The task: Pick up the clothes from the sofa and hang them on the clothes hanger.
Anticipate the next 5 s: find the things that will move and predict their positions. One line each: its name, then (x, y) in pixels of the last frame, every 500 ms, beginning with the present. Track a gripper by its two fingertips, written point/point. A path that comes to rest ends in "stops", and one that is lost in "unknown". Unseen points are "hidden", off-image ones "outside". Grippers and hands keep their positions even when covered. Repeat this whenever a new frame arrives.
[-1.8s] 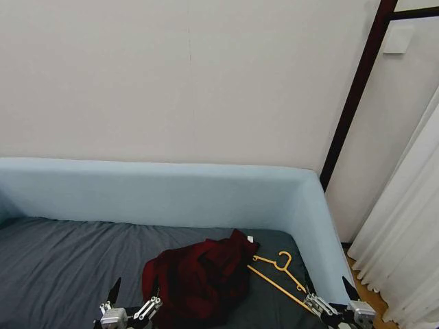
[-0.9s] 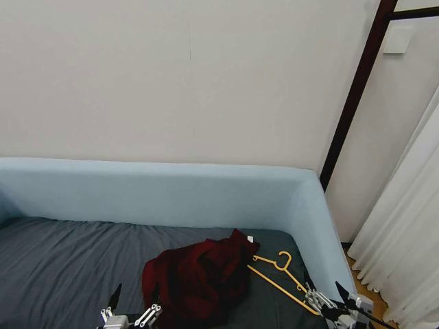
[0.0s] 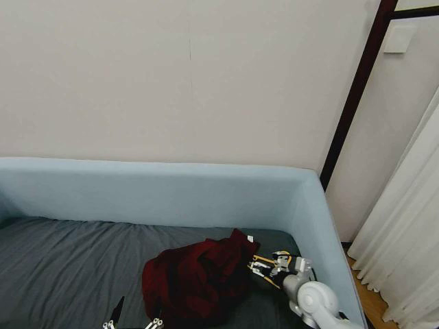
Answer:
dark red shirt: (198, 282) (198, 282) (198, 282) (198, 283) (198, 283) (212, 277) (255, 250) (271, 250) (254, 267) (237, 275) (227, 279)
robot's left gripper: (123, 299)/(157, 297) (119, 303)/(153, 300) (120, 308)/(153, 303) (118, 306)/(151, 301) (119, 304)/(152, 299) (120, 300)/(153, 295) (120, 297)/(154, 293) (117, 299)/(151, 294) (112, 306)/(147, 300) stops
robot's right gripper: (265, 267)/(247, 261) (246, 267)/(230, 259) (240, 269)/(231, 265) (234, 268)/(234, 268) (237, 256)/(237, 256) (253, 221)/(253, 221) (294, 176)/(294, 176) (295, 166)/(295, 166) (219, 236)/(219, 236) (181, 252)/(180, 252) (180, 264)/(172, 267)

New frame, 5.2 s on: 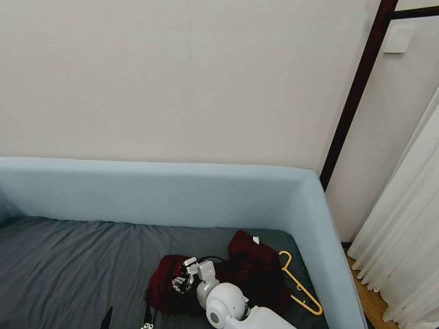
robot's left gripper: (112, 309)/(146, 303) (119, 314)/(152, 307) (144, 328)/(171, 315) (188, 322)/(209, 314) (207, 323)/(222, 306) (216, 316)/(228, 299) (218, 314)/(226, 303) (220, 312)/(223, 307) (216, 311)/(218, 309) (214, 314)/(214, 314) (205, 319)/(205, 319)
robot's right gripper: (188, 270)/(174, 276) (231, 264)/(209, 277) (248, 265)/(227, 280) (278, 269)/(255, 280) (290, 273)/(267, 282) (296, 275)/(273, 284) (299, 277)/(275, 286) (300, 278)/(276, 288) (299, 280)/(276, 289) (297, 279)/(273, 289) (269, 249)/(252, 269)

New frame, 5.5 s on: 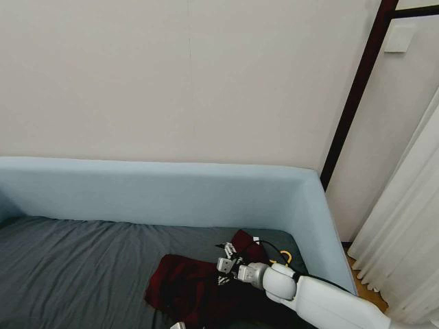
dark red shirt: (214, 286) (214, 288) (213, 290) (213, 291) (212, 291) (210, 277) (208, 260) (201, 228) (209, 206) (217, 210) (222, 225)
robot's left gripper: (205, 325)/(205, 325) outside outside outside outside (194, 300)/(194, 300) (179, 246)/(179, 246) (169, 196)/(169, 196) (155, 138)/(155, 138) (164, 133)/(164, 133) (175, 141)/(175, 141)
robot's right gripper: (213, 248)/(209, 273) (193, 255)/(197, 278) (177, 264)/(186, 284) (175, 274)/(182, 285) (176, 279)/(176, 280) (178, 245)/(178, 245) (183, 180)/(183, 180) (204, 154)/(204, 154) (248, 120)/(248, 120) (266, 123)/(266, 123) (295, 150)/(295, 150)

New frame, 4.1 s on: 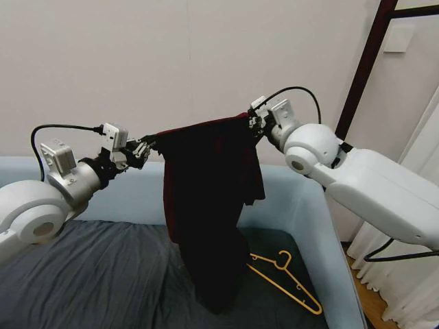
dark red shirt: (211, 202) (218, 212) (221, 232) (217, 268) (218, 290) stops
robot's left gripper: (158, 136)/(158, 136) (173, 136)/(173, 137) (176, 147)/(176, 147) (176, 214)/(176, 214) (186, 243)/(186, 243) (187, 253)/(187, 253) (183, 252)/(189, 254) (184, 253)/(184, 253) (180, 247)/(180, 247) stops
robot's right gripper: (252, 117)/(252, 117) (270, 126)/(270, 126) (293, 154)/(293, 154) (247, 210)/(246, 210) (244, 241)/(244, 241) (249, 240)/(249, 240) (247, 242)/(247, 242) (255, 238)/(249, 241) (290, 246)/(273, 251) (299, 264)/(281, 270) (297, 276)/(287, 278)

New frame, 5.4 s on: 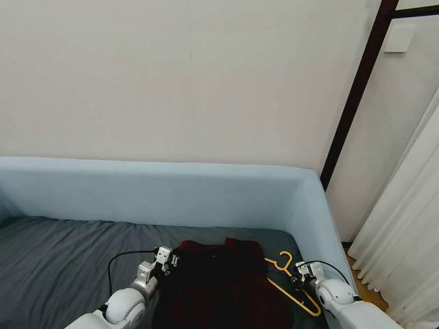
dark red shirt: (221, 289) (220, 288) (220, 287) (219, 286) (218, 284) (217, 282) (216, 281) (217, 280) (219, 281) (224, 280) (224, 279)
yellow clothes hanger: (281, 279) (285, 254) (282, 237) (263, 254) (240, 268) (237, 264) (234, 260) (238, 251) (250, 249) (249, 245) (250, 238)
robot's left gripper: (179, 248)/(179, 248) (178, 247)/(178, 247) (175, 242)/(175, 242) (172, 235)/(172, 236) (173, 234)/(173, 234) (170, 234)/(170, 234) (168, 223)/(168, 223) (184, 219)/(184, 219) (189, 228)/(189, 228) (212, 222)/(212, 223) (218, 222)/(218, 222)
robot's right gripper: (293, 277)/(291, 277) (300, 260)/(299, 260) (300, 235)/(299, 235) (289, 266)/(288, 267) (260, 268)/(259, 269) (254, 264)/(253, 265) (255, 258)/(254, 259) (259, 250)/(259, 251) (270, 248)/(269, 249) (269, 243)/(268, 244) (266, 237)/(265, 238)

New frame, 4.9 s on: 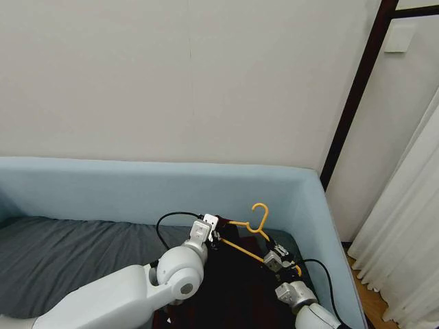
dark red shirt: (224, 280) (227, 275) (224, 270) (224, 271) (226, 272) (226, 273) (230, 273) (234, 271) (234, 267) (231, 265) (229, 264)
yellow clothes hanger: (250, 239) (246, 237) (255, 235) (257, 232) (269, 234) (262, 235) (271, 231) (275, 229) (272, 222) (266, 216) (262, 214)
robot's left gripper: (213, 228)/(214, 228) (223, 203)/(223, 203) (195, 192)/(195, 192) (208, 200)/(208, 200) (207, 201)/(207, 201) (221, 208)/(221, 208) (253, 215)/(253, 215) (256, 227)/(256, 227) (255, 230)/(256, 231) (251, 234)/(262, 239) (233, 206)/(258, 220)
robot's right gripper: (269, 238)/(268, 239) (266, 236)/(265, 236) (276, 235)/(275, 236) (276, 232)/(275, 233) (288, 234)/(287, 235) (279, 234)/(278, 235) (290, 231)/(289, 232) (293, 227)/(292, 228) (291, 223)/(290, 224) (286, 216)/(285, 217) (283, 215)/(282, 216)

